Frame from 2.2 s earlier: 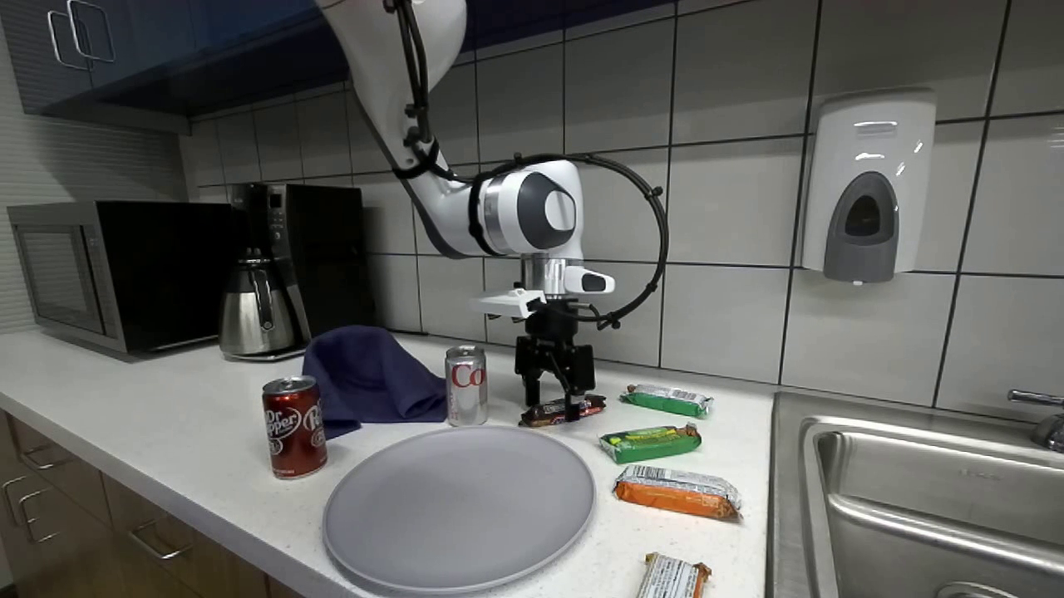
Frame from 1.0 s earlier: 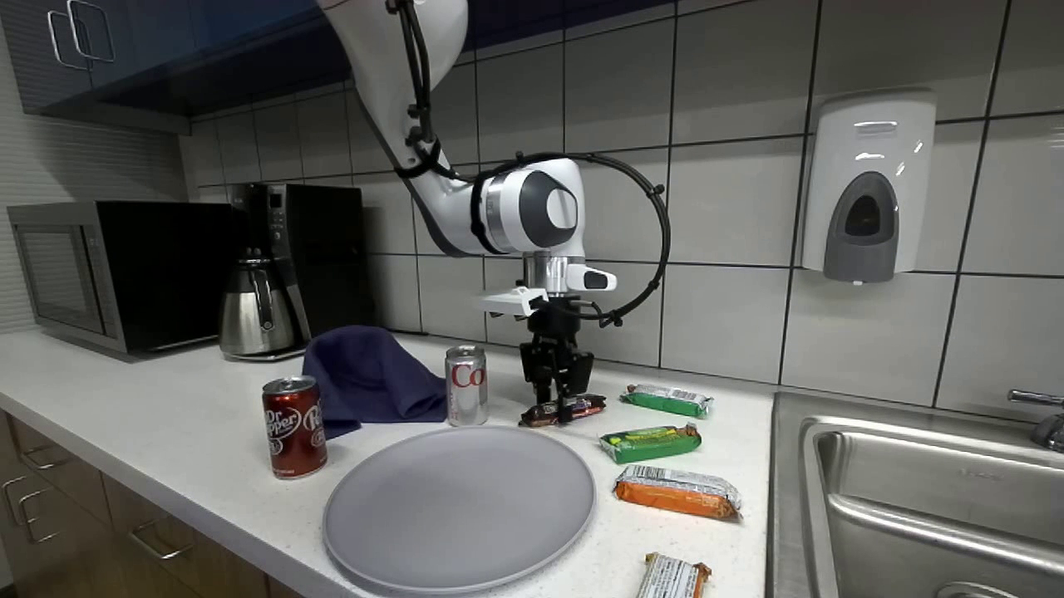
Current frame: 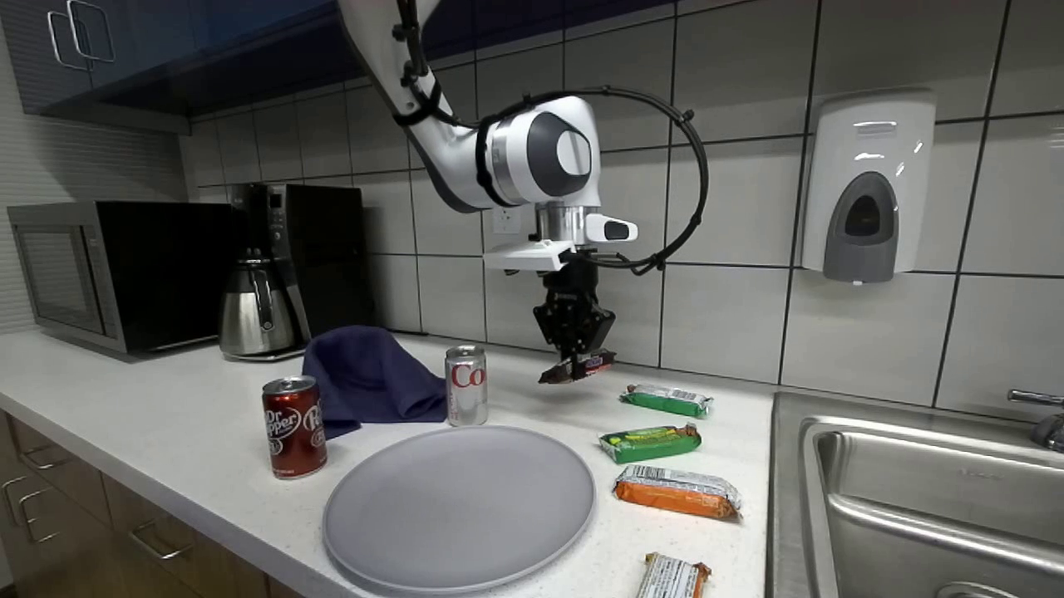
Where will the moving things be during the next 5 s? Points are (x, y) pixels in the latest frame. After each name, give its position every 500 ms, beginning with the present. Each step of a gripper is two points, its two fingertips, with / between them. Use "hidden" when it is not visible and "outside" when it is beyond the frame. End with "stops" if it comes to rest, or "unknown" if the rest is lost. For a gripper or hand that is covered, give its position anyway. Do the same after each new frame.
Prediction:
brown Snickers bar: (577, 367) (559, 370) (539, 373) (503, 380) (472, 392) (451, 418) (431, 444) (415, 463) stops
gripper: (579, 380)/(570, 378) (566, 377)/(557, 374) (543, 383)/(533, 381) (504, 390)/(495, 387) (471, 401)/(461, 399) (444, 422)/(435, 419) (427, 446)/(416, 443) (432, 450)/(402, 443) (459, 421)/(404, 408) (496, 407)/(447, 392) (538, 412)/(495, 393)

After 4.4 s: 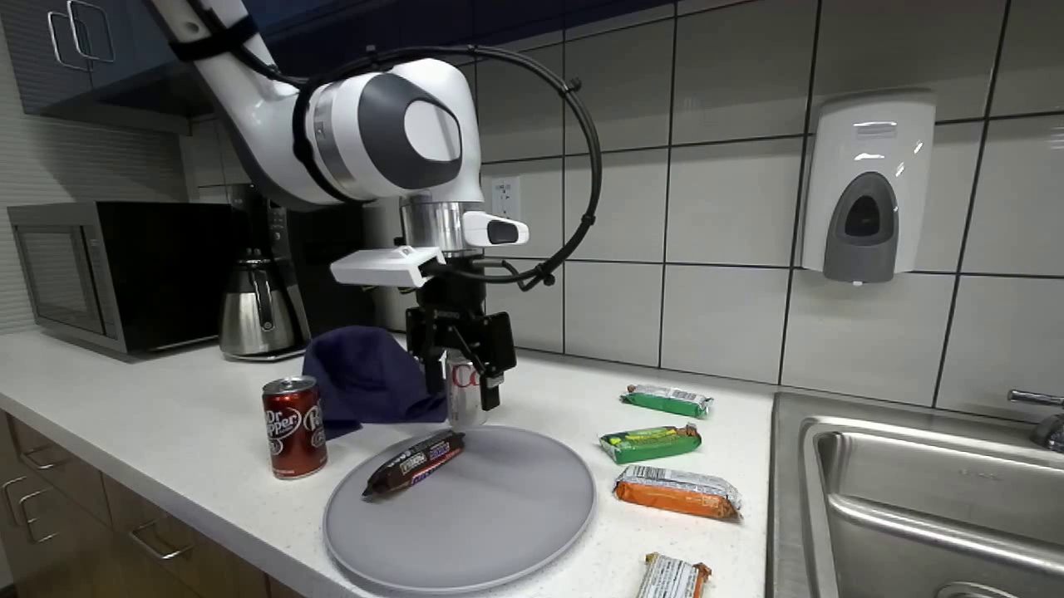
gripper: (488, 407)/(437, 393) (531, 410)/(487, 392) (566, 416)/(528, 396) (606, 418)/(571, 397) (635, 410)/(601, 390) (645, 422)/(611, 402) (644, 430)/(610, 410) (647, 444)/(616, 421) (653, 447)/(623, 424) (661, 448)/(630, 424) (666, 452)/(639, 431)

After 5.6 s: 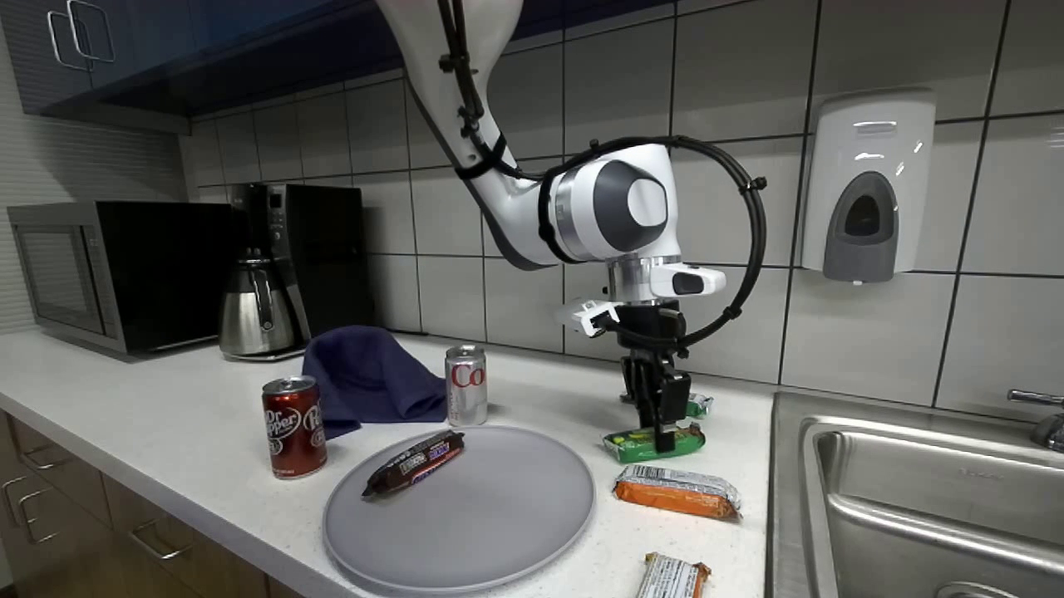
green and yellow snack bar: (653, 442) (650, 427) (625, 419) (588, 420) (552, 420) (522, 415) (495, 420) (481, 434) (471, 455) stops
gripper: (666, 453)/(651, 442) (665, 439)/(650, 428) (637, 428)/(621, 417) (601, 428)/(584, 417) (566, 428)/(547, 417) (535, 419)/(516, 409) (506, 427)/(486, 416) (490, 440)/(469, 430) (493, 447)/(461, 432) (505, 441)/(457, 420) (540, 425)/(499, 403)

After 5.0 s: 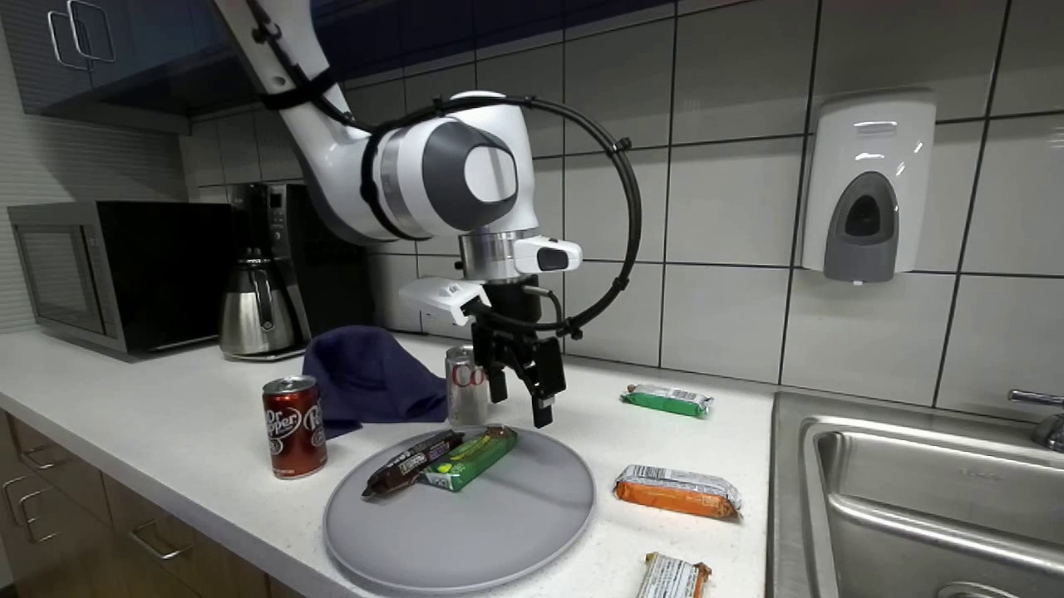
gripper: (540, 425)/(499, 403) (582, 414)/(551, 392) (599, 408)/(573, 390) (599, 412)/(575, 393) (605, 411)/(592, 392) (608, 405)/(604, 388) (623, 396)/(623, 379) (642, 401)/(643, 384) (652, 407)/(655, 389) (653, 407)/(657, 390) (653, 409)/(658, 398)

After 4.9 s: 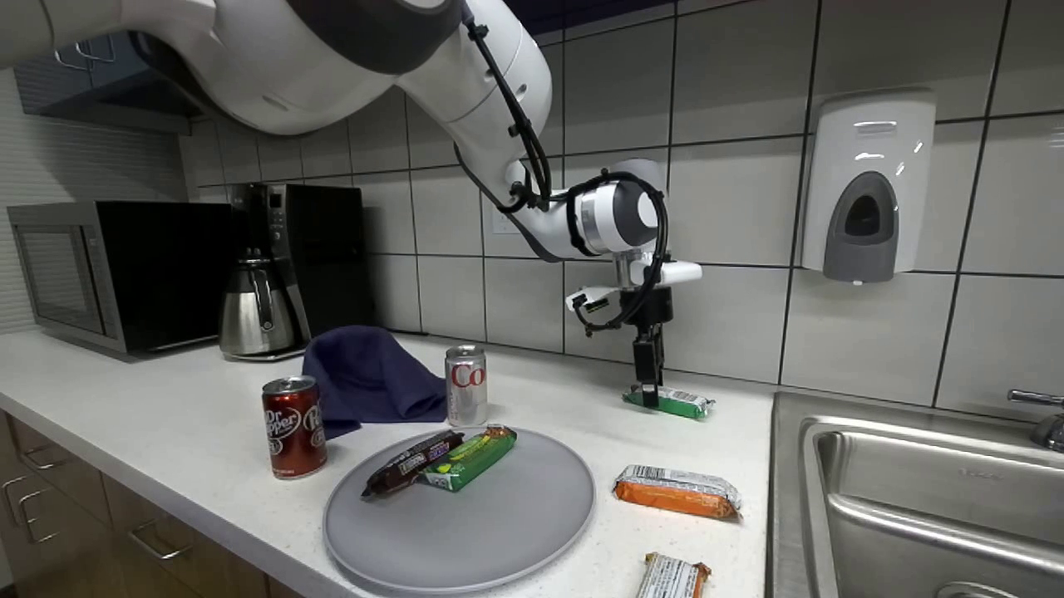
green and white snack bar: (670, 402) (668, 402) (668, 404) (667, 406) (667, 409) (658, 418) (655, 400) (645, 384) (619, 385) (588, 398) (567, 414)
gripper: (653, 409)/(658, 396) (655, 409)/(658, 402) (661, 410)/(664, 403) (670, 391)/(673, 384) (654, 416)/(657, 408) (645, 428)/(648, 418) (642, 407)/(643, 398) (635, 392)/(634, 383) (610, 394)/(608, 384) (575, 410)/(572, 400) (555, 426)/(550, 417)

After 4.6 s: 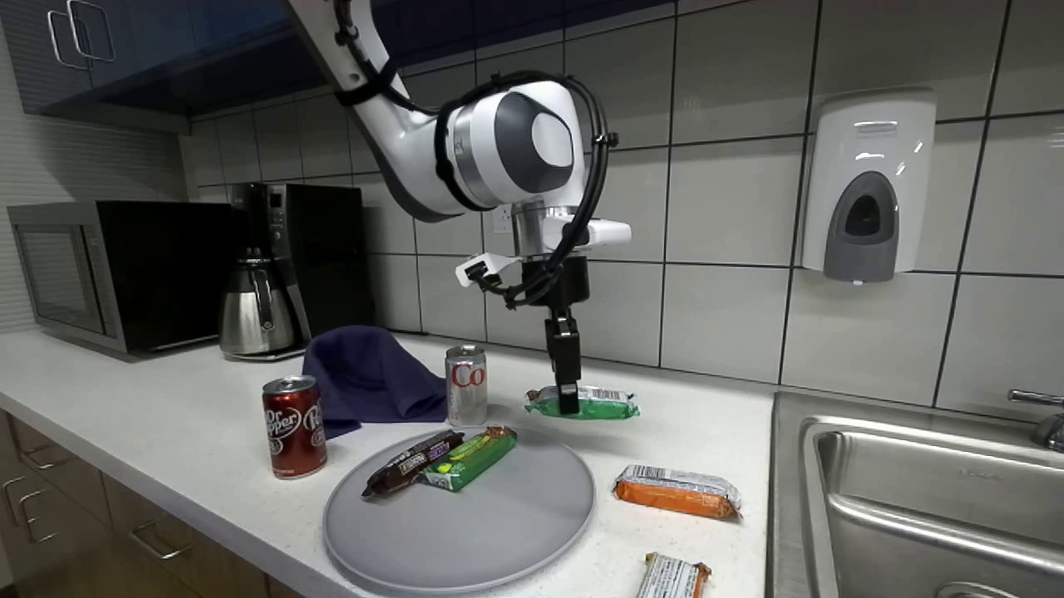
green and white snack bar: (582, 402) (563, 418) (547, 427) (535, 445) (525, 459) stops
gripper: (570, 414)/(566, 404) (551, 429)/(547, 420) (536, 437)/(532, 428) (519, 449)/(517, 440) (519, 449)/(516, 433) (535, 435)/(536, 417) (556, 425)/(570, 409) (584, 440)/(604, 423) (590, 441)/(610, 423) (601, 443)/(622, 425) (626, 451)/(647, 429)

